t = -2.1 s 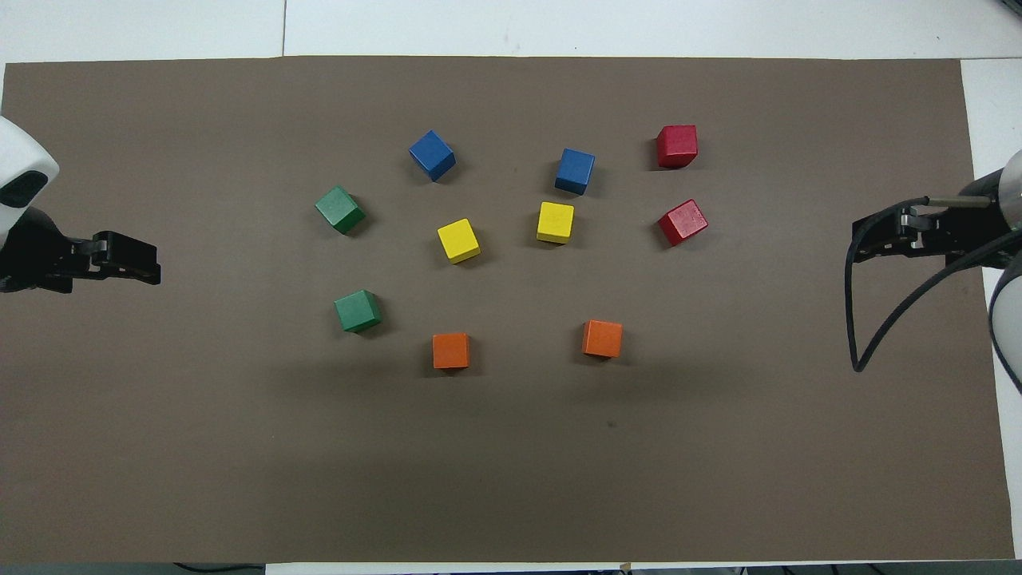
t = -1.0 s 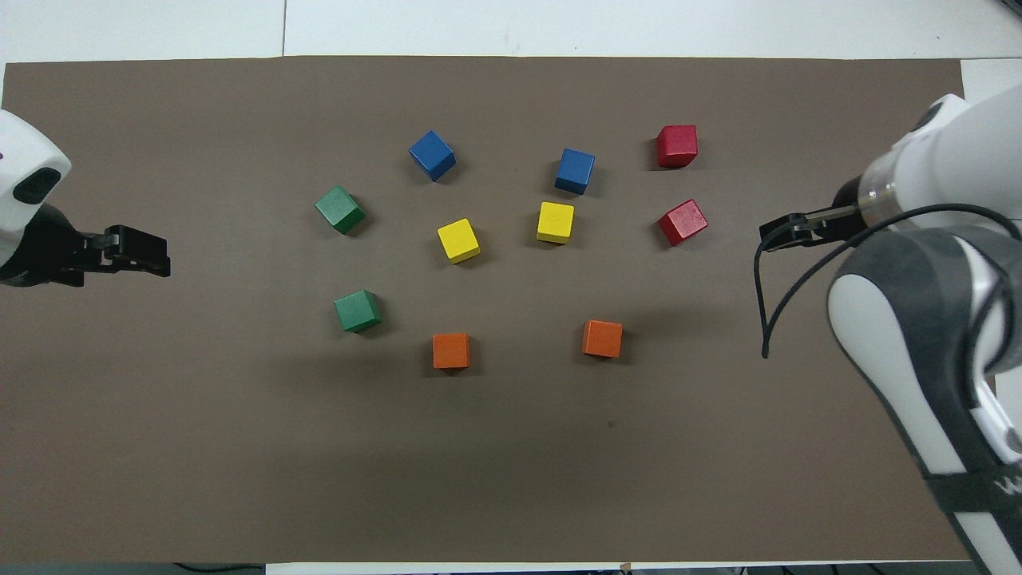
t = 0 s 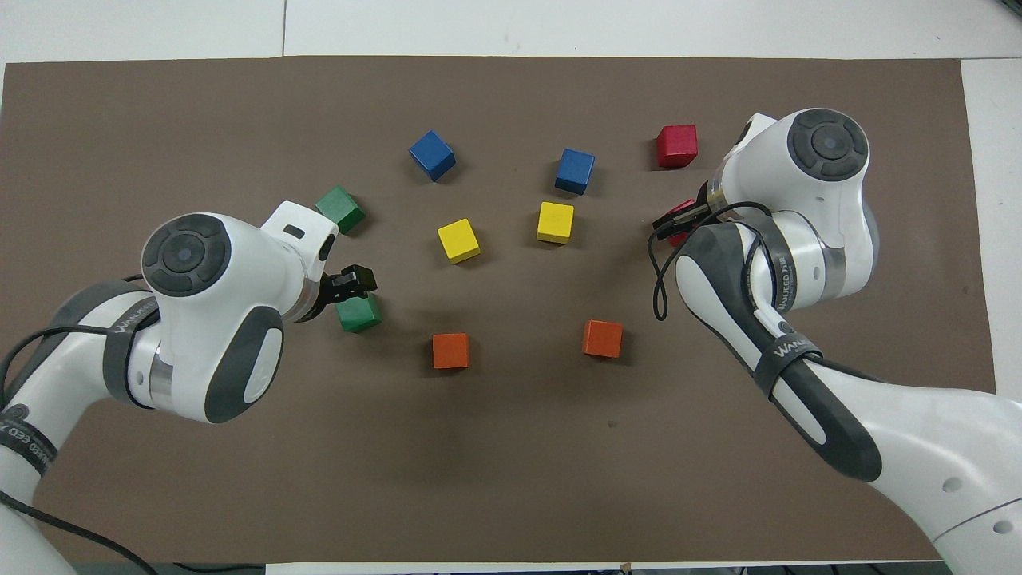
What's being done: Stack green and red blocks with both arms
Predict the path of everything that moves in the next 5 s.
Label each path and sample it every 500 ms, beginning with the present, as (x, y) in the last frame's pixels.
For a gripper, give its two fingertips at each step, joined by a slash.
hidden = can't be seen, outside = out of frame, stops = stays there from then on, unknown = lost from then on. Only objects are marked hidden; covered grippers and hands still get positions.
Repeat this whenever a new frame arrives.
green block: (358, 311) (358, 311) (358, 311) (321, 298) (234, 272) (188, 265) (199, 265) stops
red block: (682, 222) (682, 222) (682, 222) (682, 222) (715, 217) (779, 212) (809, 221) stops
robot's left gripper: (359, 288)/(301, 308) (370, 297)/(316, 318) (382, 299)/(331, 319) (371, 308)/(340, 320) (212, 263)/(178, 270) (215, 262)/(183, 266) (221, 264)/(189, 266) (205, 203)/(145, 216) (319, 163)/(270, 197) (350, 173)/(307, 208) (359, 200)/(324, 230)
robot's right gripper: (722, 210)/(668, 229) (708, 211)/(657, 233) (708, 218)/(663, 239) (701, 216)/(666, 233) (701, 217)/(673, 230) (830, 216)/(798, 221) (840, 228)/(809, 227) (846, 221)/(791, 219) (794, 163)/(729, 157) (721, 138)/(664, 127) (703, 131)/(650, 119)

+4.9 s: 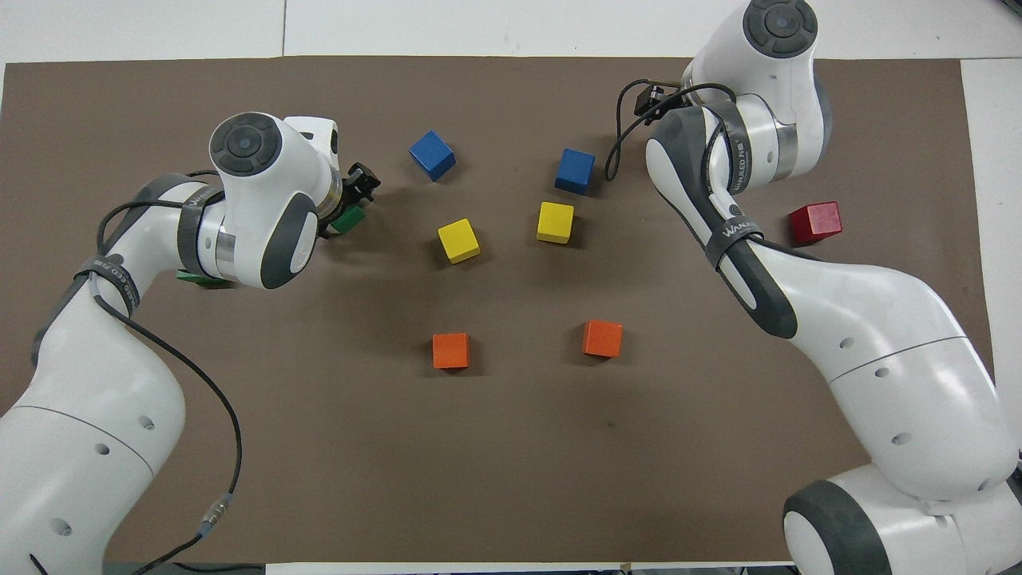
green block: (342, 211) (295, 220) (149, 239) (164, 250) (173, 252) stops
red block: hidden hidden hidden (813, 187) (832, 217) stops
robot's left gripper: (363, 195)/(322, 229) (319, 212)/(289, 228) (165, 241)/(127, 245) (187, 251)/(152, 252) (196, 252)/(161, 254) (201, 255)/(167, 256) (210, 257)/(156, 257) (196, 250)/(135, 250) (143, 264)/(65, 268) (142, 274)/(62, 281) (146, 273)/(66, 282)
robot's right gripper: (705, 130)/(651, 118) (690, 141)/(650, 132) (703, 140)/(671, 135) (833, 182)/(797, 184) (844, 210)/(810, 211) (844, 204)/(810, 204) (841, 204)/(807, 204) (840, 203)/(805, 204) (854, 199)/(796, 200) (931, 206)/(855, 210) (964, 258)/(878, 265)

